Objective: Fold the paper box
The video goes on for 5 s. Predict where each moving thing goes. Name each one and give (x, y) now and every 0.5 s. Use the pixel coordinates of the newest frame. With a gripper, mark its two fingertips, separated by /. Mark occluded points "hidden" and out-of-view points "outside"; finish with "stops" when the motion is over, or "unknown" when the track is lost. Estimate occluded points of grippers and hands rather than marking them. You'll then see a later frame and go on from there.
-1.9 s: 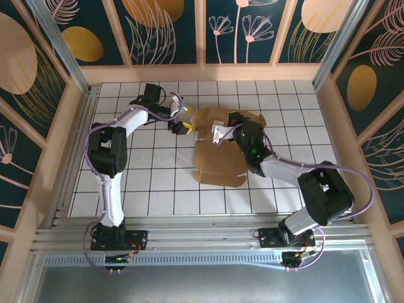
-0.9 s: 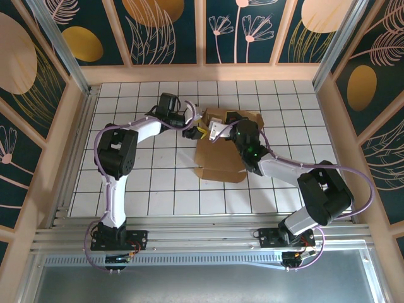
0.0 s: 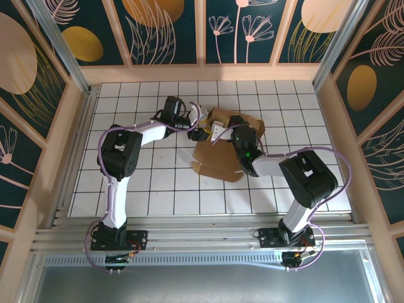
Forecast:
brown cardboard box: (226, 143) (225, 144) (222, 144) (220, 146) (216, 148) stops
robot's left gripper: (208, 122)/(212, 134) (209, 121)/(212, 128) (214, 120)/(218, 125) (218, 119)/(220, 120) (220, 121)/(220, 122) (218, 125)/(218, 125) (219, 123)/(219, 123) (198, 116)/(206, 119) (184, 111)/(202, 113) (190, 97)/(204, 94) (200, 114)/(212, 112)
robot's right gripper: (232, 116)/(233, 115) (230, 117)/(231, 115) (231, 118)/(231, 117) (225, 125)/(227, 120) (227, 103)/(244, 91) (230, 120)/(242, 120) (227, 124)/(237, 125) (251, 98)/(265, 103) (252, 107)/(263, 117) (233, 117)/(247, 129) (229, 121)/(243, 134)

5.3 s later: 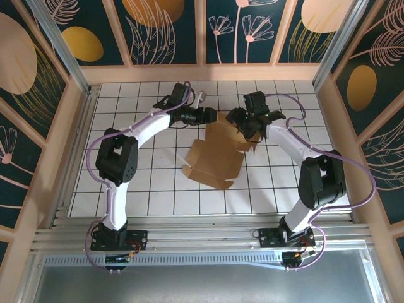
brown cardboard box: (221, 148) (223, 147) (225, 147) (225, 148) (226, 147) (226, 147) (228, 147) (227, 147) (228, 147) (231, 145) (232, 144)
robot's left gripper: (207, 120)/(217, 118) (203, 122)/(215, 119) (201, 102)/(215, 98) (204, 112)/(214, 108) (205, 116)/(215, 112) (207, 118)/(217, 114) stops
robot's right gripper: (230, 119)/(240, 129) (232, 114)/(242, 120) (232, 113)/(244, 118) (235, 107)/(249, 113) (244, 145)/(255, 152) (245, 139)/(255, 146) (244, 133)/(254, 140) (241, 136)/(249, 142) (240, 130)/(248, 135) (245, 133)/(255, 140) (244, 128)/(254, 135)

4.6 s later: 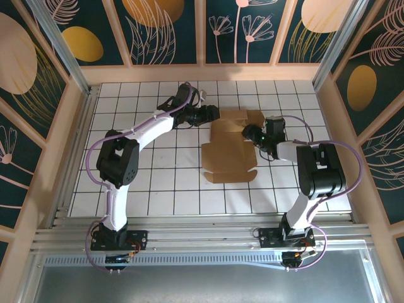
robot's right gripper: (245, 132)/(256, 140) (243, 127)/(253, 134) (239, 124)/(247, 129) (237, 125)/(243, 128) (234, 127)/(241, 129) (232, 128)/(238, 128) (238, 126)/(246, 127) (253, 117)/(267, 117) (252, 120)/(263, 119) (253, 122)/(254, 122) (252, 122)/(252, 122)

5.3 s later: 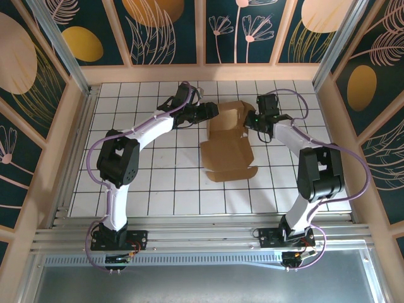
brown cardboard box: (229, 141) (230, 140) (229, 139) (223, 137) (217, 135) (214, 134) (215, 133) (214, 135) (212, 139) stops
robot's left gripper: (207, 116)/(217, 112) (208, 117)/(218, 113) (207, 118)/(218, 114) (198, 120)/(212, 116) (226, 143)/(229, 142) (234, 149)/(235, 149) (235, 152)/(236, 151) (236, 152)/(237, 151) (229, 151)/(240, 148) (210, 146)/(223, 143) (182, 100)/(195, 92)
robot's right gripper: (248, 121)/(249, 121) (245, 115)/(246, 115) (244, 119)/(245, 119) (242, 120)/(242, 120) (243, 120)/(243, 120) (243, 119)/(243, 119) (241, 122)/(242, 122) (241, 124)/(241, 124) (240, 127)/(240, 127) stops

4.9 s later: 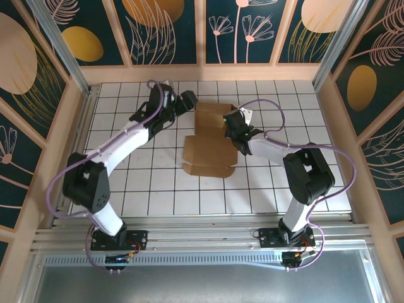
brown cardboard box: (211, 140) (211, 140) (212, 140) (213, 140) (213, 140) (213, 140) (215, 139) (219, 137) (223, 134) (218, 137) (219, 136)
robot's left gripper: (180, 106)/(193, 98) (190, 112)/(201, 105) (194, 112)/(200, 107) (194, 113)/(201, 108) (194, 113)/(201, 108) (194, 113)/(201, 109) (193, 114)/(201, 109) (195, 115)/(203, 109) stops
robot's right gripper: (238, 127)/(239, 127) (238, 127)/(238, 127) (233, 127)/(233, 127) (219, 130)/(227, 132) (224, 130)/(239, 125) (235, 129)/(246, 122) (221, 122)/(230, 114) (223, 112)/(228, 108) (225, 106)/(226, 106) (220, 113)/(226, 109) (223, 109)/(226, 108)

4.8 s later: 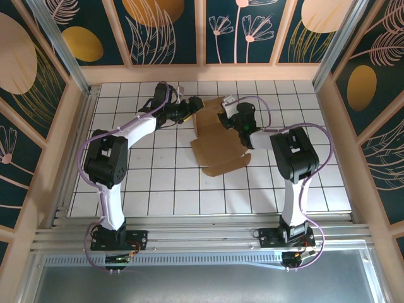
brown cardboard box: (218, 136) (221, 134) (252, 135) (249, 145) (238, 151) (236, 150) (235, 150) (229, 145) (207, 128) stops
robot's left gripper: (192, 114)/(203, 106) (192, 114)/(204, 106) (157, 97)/(177, 95) (143, 122)/(165, 131) (154, 126)/(172, 143) (177, 135)/(188, 156) (200, 162)/(207, 182) (184, 150)/(203, 159) (164, 109)/(184, 107) (171, 107)/(185, 106) (179, 113)/(187, 111)
robot's right gripper: (220, 112)/(226, 108) (225, 106)/(226, 106) (233, 104)/(234, 103) (211, 156)/(210, 155) (209, 169)/(200, 158) (217, 144)/(231, 140) (238, 174)/(252, 180) (239, 170)/(241, 171) (223, 145)/(229, 145) (238, 112)/(249, 114) (227, 117)/(233, 118)

